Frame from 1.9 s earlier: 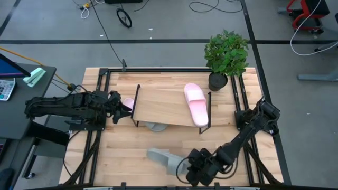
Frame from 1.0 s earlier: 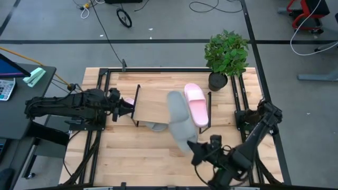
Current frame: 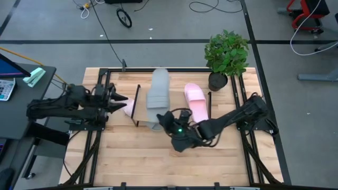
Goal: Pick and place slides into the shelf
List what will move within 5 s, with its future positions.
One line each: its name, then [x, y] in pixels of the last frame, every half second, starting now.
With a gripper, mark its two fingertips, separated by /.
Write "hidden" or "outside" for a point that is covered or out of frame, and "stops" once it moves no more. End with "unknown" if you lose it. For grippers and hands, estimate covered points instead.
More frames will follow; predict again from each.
grey slide: [158, 97] [151, 107] [153, 108] [156, 110] [157, 109] [158, 108] [158, 108] [159, 107] [161, 108] stops
robot's right gripper: [157, 115]/[158, 115] [149, 122]/[149, 122] [150, 122]/[150, 122] [154, 125]/[154, 125] [155, 124]/[156, 125] [156, 123]/[157, 124] [157, 123]/[158, 123] [157, 123]/[159, 123] [157, 122]/[161, 124] [155, 127]/[160, 129] [157, 124]/[162, 126]

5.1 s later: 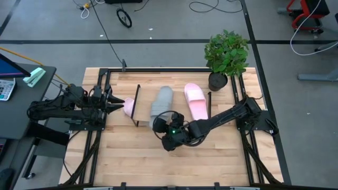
robot's right gripper: [156, 123]/[161, 125] [152, 122]/[157, 123] [150, 123]/[155, 124] [150, 128]/[156, 129] [162, 142]/[167, 144] [156, 143]/[160, 144] [155, 138]/[160, 138] [157, 137]/[160, 138] [156, 133]/[161, 135] [158, 129]/[163, 130] [161, 125]/[164, 126]

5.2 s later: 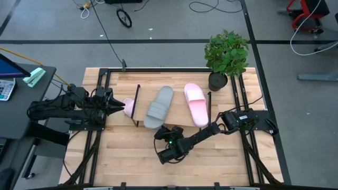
grey slide: [158, 107] [158, 108] [158, 115] [158, 121] stops
grey slide: [151, 117] [155, 125] [157, 134] [160, 142] [160, 141] [161, 140] [163, 142] [169, 148] [175, 155] [167, 129] [160, 103]
pink slide: [137, 111] [139, 117] [141, 128] [142, 136] [142, 137] [141, 137] [142, 137] [144, 138] stops
wooden shelf with black frame: [171, 108] [171, 109] [171, 114] [170, 119] stops
robot's left gripper: [125, 105]/[124, 108] [125, 105]/[124, 108] [125, 105]/[124, 107] [125, 104]/[125, 106] [125, 104]/[125, 106] [125, 105]/[125, 106] [125, 105]/[125, 106] [125, 105]/[125, 106] [125, 105]/[125, 106] [121, 98]/[120, 99] [126, 83]/[125, 87]
robot's right gripper: [163, 125]/[164, 126] [166, 133]/[166, 133] [173, 144]/[174, 144] [173, 150]/[174, 149] [174, 147]/[174, 147] [176, 146]/[177, 145] [182, 148]/[183, 148] [189, 156]/[189, 156] [200, 154]/[200, 153] [202, 107]/[203, 106] [180, 92]/[181, 92]

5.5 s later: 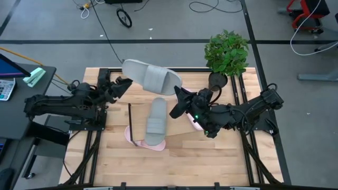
grey slide: [152, 77] [149, 80] [140, 83] [138, 85] [139, 93] [139, 102] [140, 102] [140, 101] [139, 92] [137, 86] [135, 86]
robot's left gripper: [134, 77]/[131, 82] [130, 74]/[126, 78] [127, 70]/[124, 73] [124, 69]/[123, 69] [131, 79]/[130, 79] [135, 85]/[134, 85] [135, 98]/[135, 97] [141, 82]/[141, 82] [140, 70]/[139, 70] [136, 70]/[136, 70] [133, 69]/[133, 69]
robot's right gripper: [176, 86]/[176, 85] [174, 87]/[174, 87] [165, 89]/[166, 89] [160, 97]/[162, 95] [169, 114]/[172, 107] [158, 102]/[160, 94] [153, 109]/[154, 102] [154, 115]/[156, 109] [154, 116]/[156, 111] [155, 121]/[156, 116] [155, 115]/[157, 110]

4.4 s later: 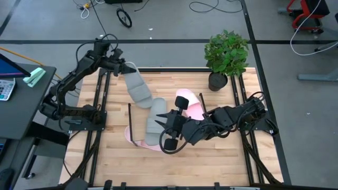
grey slide: [137, 85] [135, 86] [134, 88] [135, 96] [143, 100] [142, 99] [141, 99] [142, 105] [144, 114] [142, 111] [137, 114]
robot's left gripper: [136, 70]/[136, 71] [133, 68]/[133, 68] [133, 71]/[132, 71] [139, 82]/[139, 82] [147, 84]/[147, 83] [151, 90]/[151, 90] [146, 85]/[145, 85] [124, 64]/[122, 65] [115, 63]/[113, 65] stops
robot's right gripper: [155, 120]/[156, 116] [155, 118]/[157, 113] [160, 107]/[162, 102] [158, 109]/[157, 105] [151, 121]/[148, 112] [152, 114]/[150, 104] [147, 109]/[148, 108] [143, 111]/[143, 111] [150, 109]/[150, 109] [148, 104]/[149, 104] [141, 113]/[141, 113]

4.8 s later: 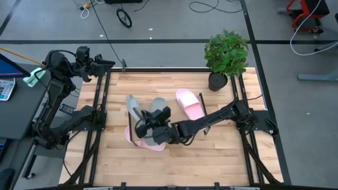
grey slide: [138, 113] [137, 114] [139, 115] [140, 115] [140, 117] [138, 119] [137, 122] stops
robot's left gripper: [115, 63]/[113, 65] [115, 63]/[113, 65] [115, 63]/[113, 65] [115, 63]/[113, 65] [115, 64]/[114, 66] [116, 65]/[114, 67] [115, 67]/[114, 69] [115, 69]/[113, 71] stops
robot's right gripper: [142, 110]/[142, 110] [143, 117]/[143, 117] [143, 115]/[144, 115] [147, 119]/[147, 119] [144, 126]/[144, 125] [142, 129]/[144, 125] [140, 132]/[143, 124] [139, 132]/[142, 122] [158, 146]/[159, 136] [158, 137]/[159, 128] [159, 131]/[159, 130]

